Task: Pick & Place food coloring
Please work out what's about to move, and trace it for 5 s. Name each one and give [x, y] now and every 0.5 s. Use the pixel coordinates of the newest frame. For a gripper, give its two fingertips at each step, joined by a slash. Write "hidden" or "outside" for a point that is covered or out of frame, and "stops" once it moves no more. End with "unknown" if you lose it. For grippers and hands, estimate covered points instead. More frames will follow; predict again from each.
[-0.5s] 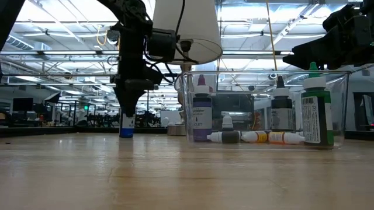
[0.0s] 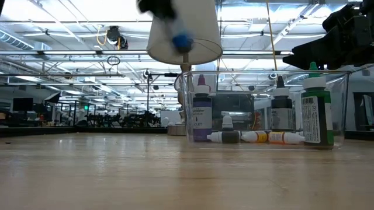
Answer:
blue food coloring bottle: [174, 25] [183, 50] [192, 76] [200, 102] [209, 105] stops
robot's left gripper: [166, 39]/[168, 34] [207, 15]/[209, 8] [196, 71]/[195, 67] [198, 104]/[198, 101] [199, 100]/[204, 89] outside [114, 3]/outside [110, 54]/[100, 39] [103, 74]/[99, 61] stops

